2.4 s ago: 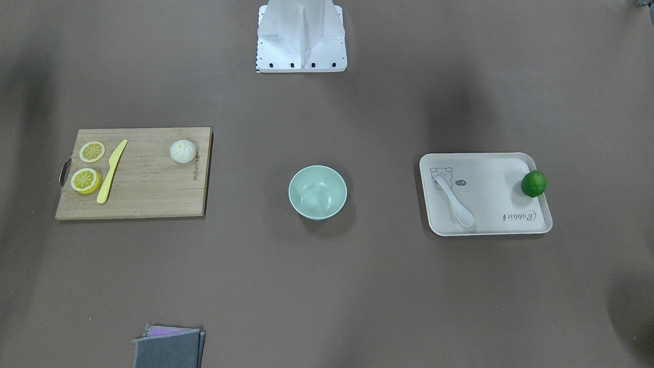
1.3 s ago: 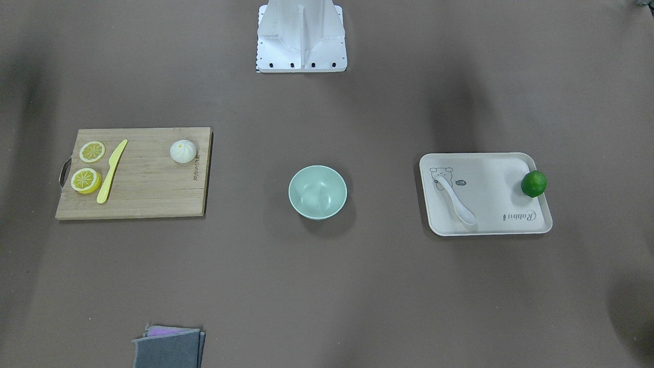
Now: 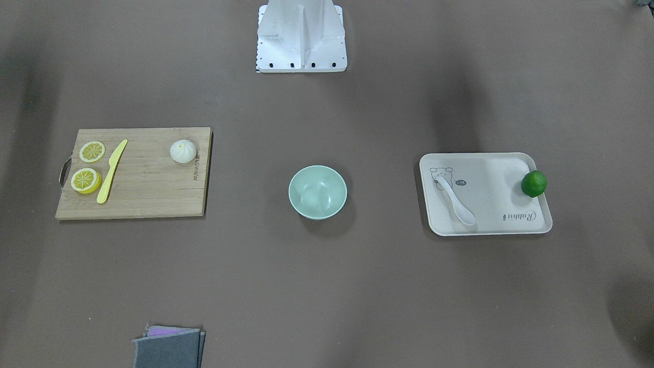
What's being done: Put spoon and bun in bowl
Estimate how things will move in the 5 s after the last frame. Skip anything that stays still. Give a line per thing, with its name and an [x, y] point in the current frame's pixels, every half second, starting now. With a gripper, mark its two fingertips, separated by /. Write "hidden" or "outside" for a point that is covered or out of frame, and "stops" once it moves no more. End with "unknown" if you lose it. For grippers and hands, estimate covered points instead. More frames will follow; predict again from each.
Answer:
robot's left gripper: outside outside outside [631, 182]/[588, 176] [604, 197]/[563, 194] [567, 199]/[531, 201] [527, 200]/[492, 205] [508, 199]/[474, 205] [484, 194]/[451, 199] [471, 190]/[440, 194] [463, 193]/[444, 196]
robot's right gripper: outside outside outside outside [19, 156]/outside [52, 164]/[7, 171] [105, 171]/[63, 176] [130, 170]/[89, 175] [135, 169]/[95, 174] [141, 167]/[102, 172] [147, 166]/[107, 171]

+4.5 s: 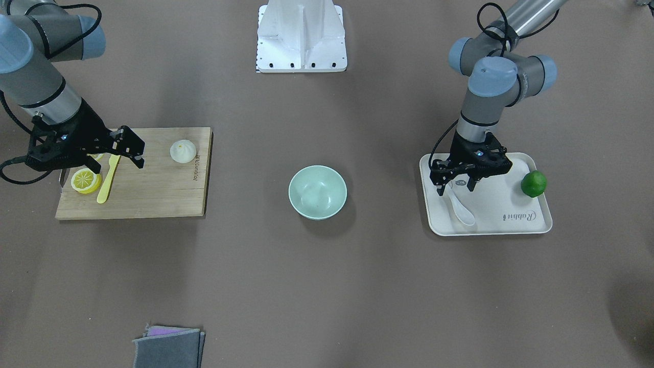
white soup spoon: [457, 202] [456, 202] [455, 202] [452, 202] [440, 202] [426, 200] [410, 198] [394, 195] [375, 189] [356, 182] [336, 177]
white steamed bun: [183, 151] [183, 151] [183, 151] [183, 151] [183, 151] [183, 151] [182, 151] [183, 152] [193, 157] [204, 161] [211, 167]
robot's left gripper: [470, 190]/[440, 194] [462, 193]/[444, 196] [455, 194]/[448, 195] [450, 190]/[444, 191] [440, 188]/[434, 188] [414, 188]/[408, 188] [405, 186]/[399, 187] [390, 181]/[384, 182] [378, 178]/[372, 178] [356, 170]/[350, 171] [330, 163]/[323, 163]
robot's right gripper: [142, 167]/[102, 172] [147, 166]/[107, 171] [148, 166]/[108, 170] [148, 165]/[108, 169] [168, 161]/[130, 164] [203, 147]/[167, 151] [202, 148]/[168, 150] [194, 153]/[175, 154] [191, 157]/[179, 157] [207, 160]/[201, 160] [223, 167]/[217, 167]

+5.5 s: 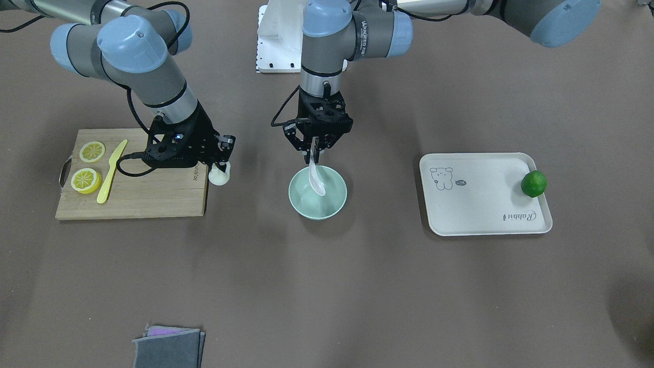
white soup spoon: [315, 172] [315, 177] [315, 182] stops
white steamed bun: [219, 174] [232, 178] [245, 183] [255, 187] [284, 190] [316, 193] [323, 198] [326, 201] stops
robot's left gripper: [315, 163]/[308, 164] [318, 170]/[312, 171] [330, 176]/[306, 178] [393, 190]/[352, 191] [499, 201]/[452, 202] [526, 204]/[478, 205] [526, 204]/[478, 205] [526, 203]/[477, 204] [546, 207]/[497, 209] outside/[604, 200] outside
robot's right gripper: [226, 172]/[220, 172] [226, 173]/[219, 173] [229, 176]/[222, 176] [269, 188]/[263, 188] [308, 199]/[302, 199] [324, 194]/[317, 194] [337, 190]/[308, 193] [320, 188]/[278, 194] [184, 180]/[137, 192] [33, 191]/outside outside

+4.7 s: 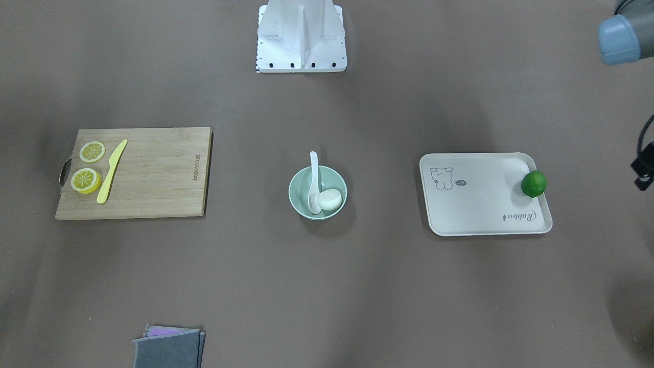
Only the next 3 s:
robot's left gripper: outside/[639, 189] outside outside stops

